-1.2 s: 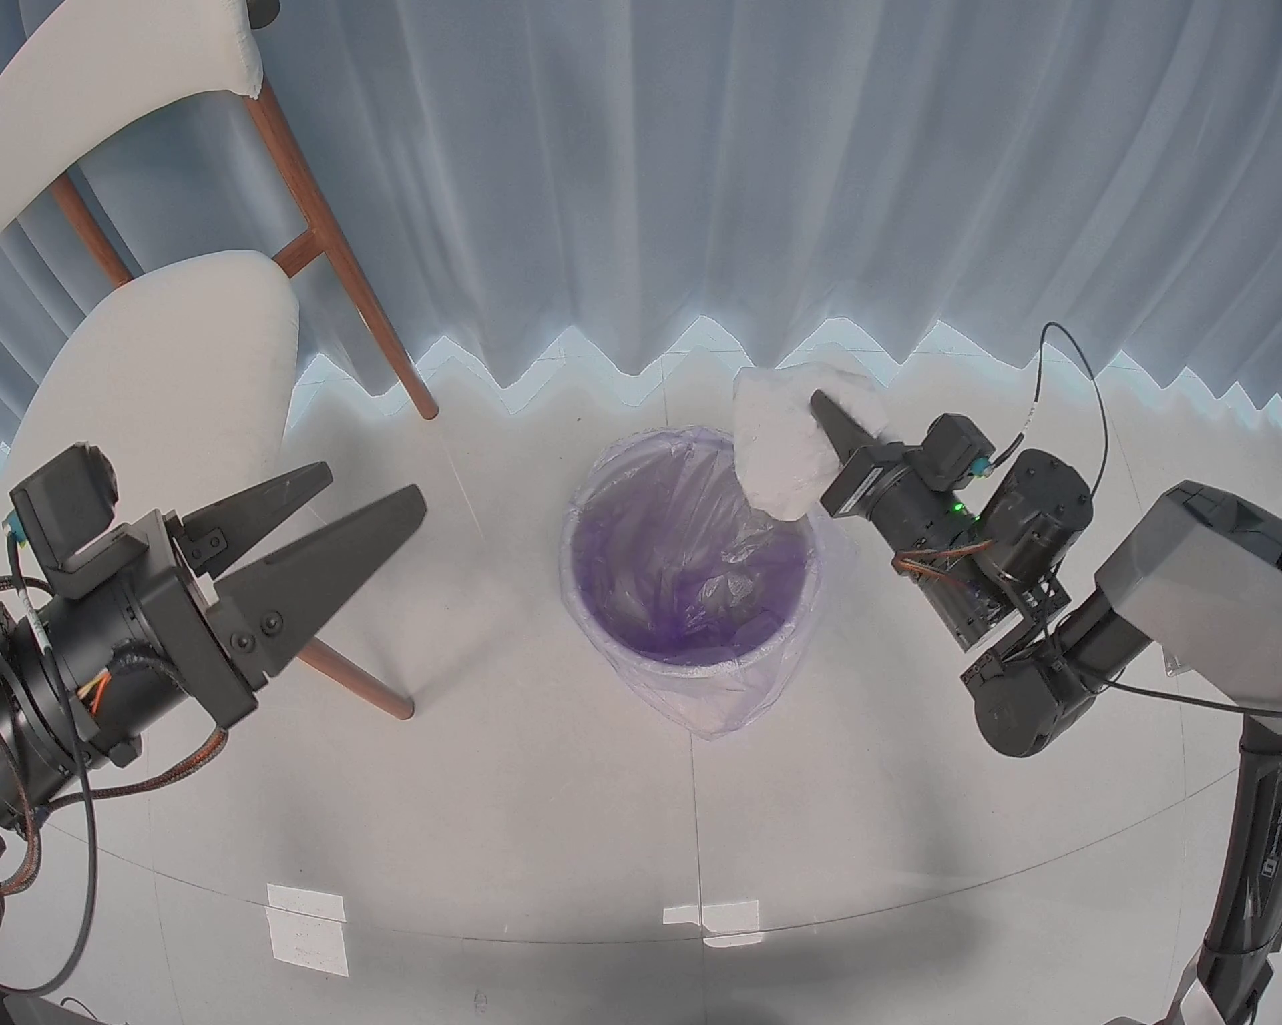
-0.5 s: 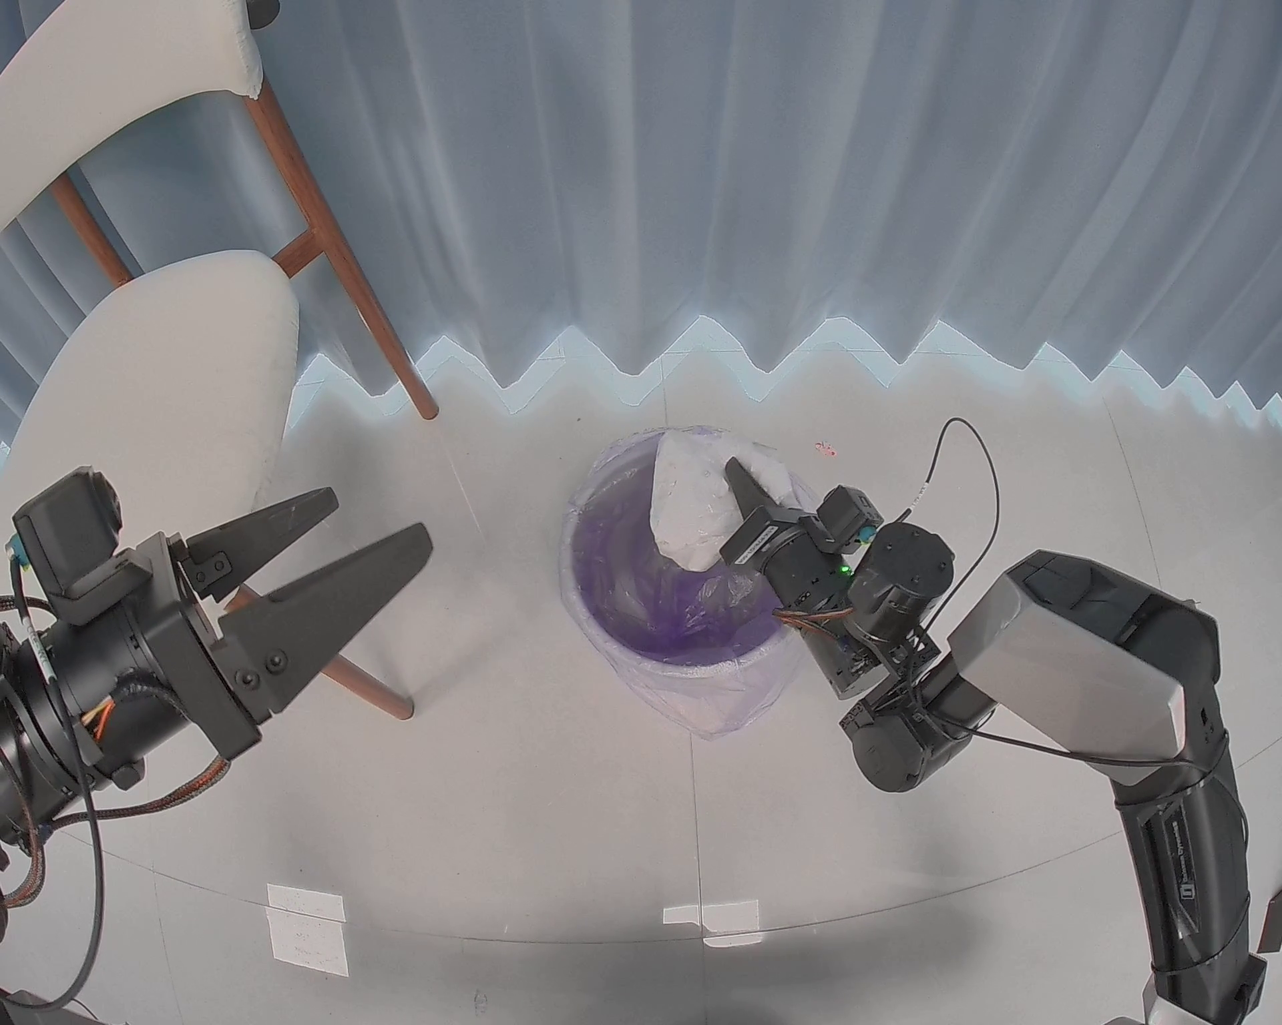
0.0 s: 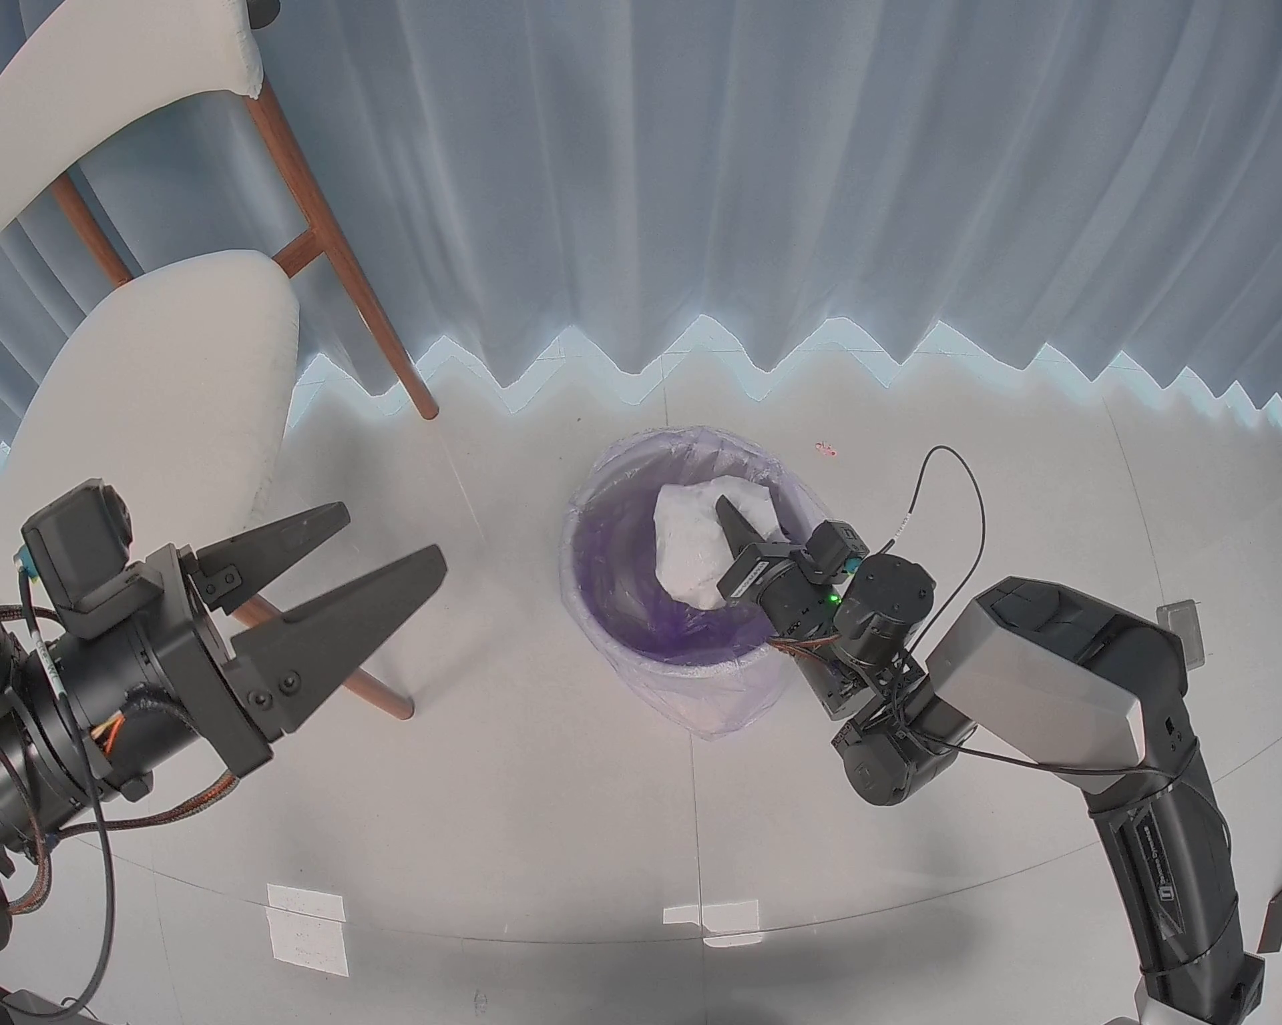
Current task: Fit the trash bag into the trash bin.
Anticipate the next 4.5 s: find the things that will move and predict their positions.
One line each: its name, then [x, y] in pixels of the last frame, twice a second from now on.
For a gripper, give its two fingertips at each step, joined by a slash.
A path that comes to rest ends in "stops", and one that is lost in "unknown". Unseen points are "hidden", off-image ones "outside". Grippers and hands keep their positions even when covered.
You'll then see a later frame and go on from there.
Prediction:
crumpled white paper: [713, 540] [703, 597] stops
robot's left gripper: [343, 514]/[433, 563] [348, 526]/[439, 578] [324, 508]/[423, 542] [141, 446]/[216, 434] outside/[14, 594] [12, 768]/[80, 839] [103, 872]/[200, 946] [114, 877]/[217, 960] [169, 915]/outside [88, 874]/[186, 940]
robot's right gripper: [721, 507]/[744, 509] [694, 494]/[770, 503] [728, 404]/[802, 427] [876, 254]/[947, 295] [1132, 343]/[1178, 377] outside [1163, 901]/[1231, 830] [1181, 888]/[1249, 823] stops

